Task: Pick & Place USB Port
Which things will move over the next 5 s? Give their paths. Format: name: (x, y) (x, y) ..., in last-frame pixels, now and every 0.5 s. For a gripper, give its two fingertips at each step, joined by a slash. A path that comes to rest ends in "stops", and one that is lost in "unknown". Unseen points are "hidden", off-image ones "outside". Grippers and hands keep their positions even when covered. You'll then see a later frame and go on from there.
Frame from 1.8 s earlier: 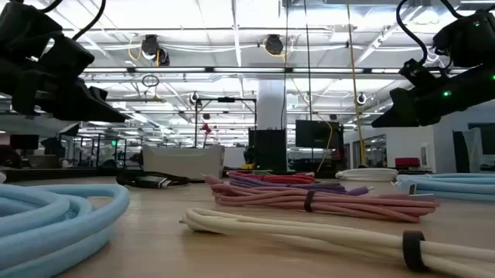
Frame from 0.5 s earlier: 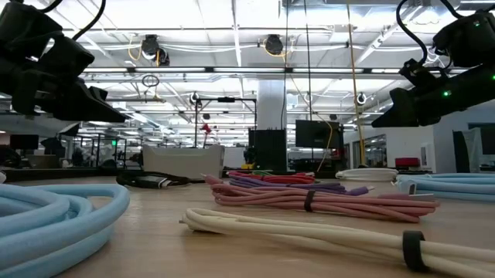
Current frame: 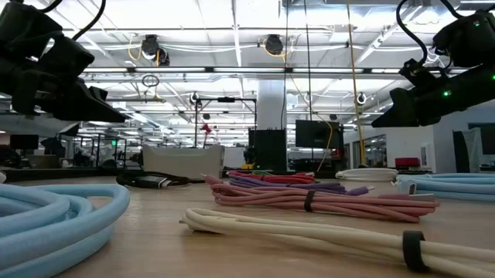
robot's left gripper: (124, 119)/(123, 119) (124, 119)/(123, 119) (131, 109)/(130, 109) outside outside (170, 46)/(181, 53) (162, 107)/(170, 114) (167, 102)/(177, 104) (174, 104)/(181, 106) (173, 107)/(179, 110) (173, 110)/(180, 111)
robot's right gripper: (381, 134)/(381, 134) (381, 134)/(381, 134) (379, 131)/(379, 131) (367, 110)/(367, 110) (369, 69)/(369, 69) (360, 95)/(360, 95) (318, 104)/(327, 97) (297, 106)/(309, 100) (295, 112)/(301, 101) (301, 154)/(306, 144) (273, 158)/(280, 152)

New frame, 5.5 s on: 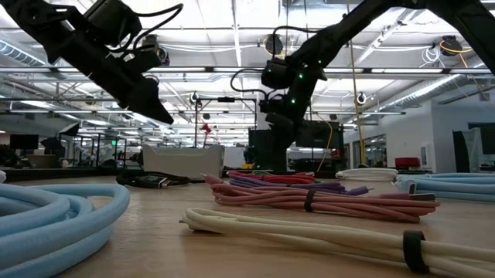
robot's left gripper: (169, 119)/(175, 121) (170, 118)/(175, 120) (169, 120)/(174, 121) (168, 122)/(173, 123) (168, 122)/(173, 123) (168, 122)/(173, 123) (168, 121)/(174, 122) (168, 127)/(173, 129) (180, 131)/(185, 134) (184, 124)/(189, 128) (185, 125)/(191, 127)
robot's right gripper: (276, 154)/(283, 153) (276, 168)/(283, 167) (277, 181)/(283, 178) (279, 175)/(285, 172) (284, 175)/(292, 172) (297, 187)/(304, 186) (306, 174)/(306, 174) (396, 76)/(396, 76) outside outside outside

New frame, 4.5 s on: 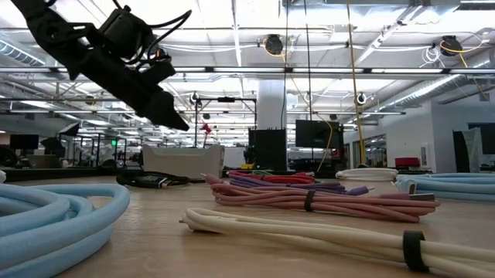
robot's left gripper: (184, 124)/(189, 128) (185, 125)/(191, 127) (185, 125)/(190, 128) (185, 126)/(190, 129) (189, 124)/(193, 126) (192, 124)/(194, 124) (191, 124)/(193, 124) (170, 148)/(168, 151) (140, 152)/(147, 151) (131, 164)/(139, 160) (136, 184)/(146, 182)
robot's right gripper: outside outside outside outside (329, 59)/(343, 61) (303, 141)/(314, 139) (355, 153)/(366, 145) (295, 138)/(303, 142) (284, 123)/(292, 126) (279, 118)/(287, 120) (283, 128)/(291, 129)

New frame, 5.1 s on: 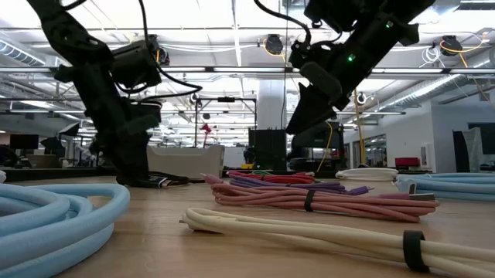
black coiled cable: (152, 180) (157, 146) (161, 113) (171, 108) (185, 123) (189, 132) (187, 142) (188, 151) hidden hidden hidden
robot's left gripper: (138, 188)/(147, 187) (151, 135)/(152, 135) (175, 77)/(175, 78) (177, 96)/(177, 97) (198, 116)/(197, 117) (199, 117)/(199, 118) (197, 134)/(196, 136) (202, 140)/(201, 141) (198, 130)/(197, 140) (239, 79)/(240, 77) (186, 57)/(179, 51)
robot's right gripper: (285, 130)/(293, 132) (282, 127)/(289, 129) (281, 126)/(289, 128) (276, 121)/(284, 124) (278, 127)/(286, 130) (278, 127)/(286, 130) (277, 126)/(285, 130) (277, 126)/(285, 130) (277, 126)/(285, 130) (283, 133)/(291, 135) (299, 147)/(305, 147)

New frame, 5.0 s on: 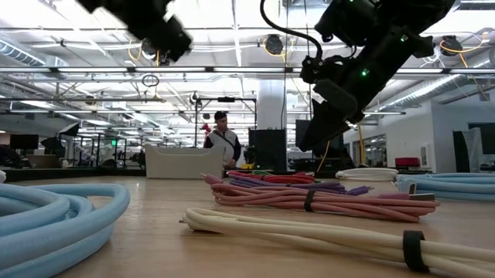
green bundled cable: (274, 174) (274, 174) (274, 174) (274, 174) (274, 174) (274, 174) (298, 149) (357, 86) (486, 129) hidden hidden
robot's left gripper: (186, 57)/(179, 51) (184, 66)/(181, 62) (185, 84)/(182, 82) (183, 89)/(180, 88) (181, 93)/(178, 92) (180, 94)/(177, 93) (180, 94)/(177, 93) (178, 97)/(175, 96) (178, 96)/(175, 95) (177, 97)/(174, 96) (176, 100)/(173, 100)
robot's right gripper: (299, 147)/(305, 147) (294, 127)/(293, 135) (285, 136)/(292, 136) (289, 148)/(298, 148) (284, 169)/(293, 169) (286, 190)/(295, 189) (298, 181)/(298, 180) (367, 84)/(367, 84) outside outside outside

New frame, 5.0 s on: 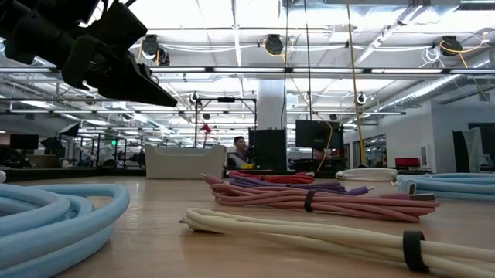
robot's left gripper: (176, 100)/(173, 100) (176, 100)/(173, 100) (177, 97)/(174, 97) (180, 97)/(177, 96) (180, 98)/(177, 97) (186, 116)/(184, 115) (186, 120)/(185, 120) (186, 121)/(184, 121) (186, 119)/(184, 119) stops
robot's right gripper: outside outside (378, 18)/(385, 21) (340, 61)/(348, 53) (305, 85)/(312, 85) (353, 119)/(360, 117) (364, 128)/(370, 124) (395, 150)/(401, 143) (382, 159)/(395, 151) (381, 171)/(397, 165) (390, 179)/(406, 174)

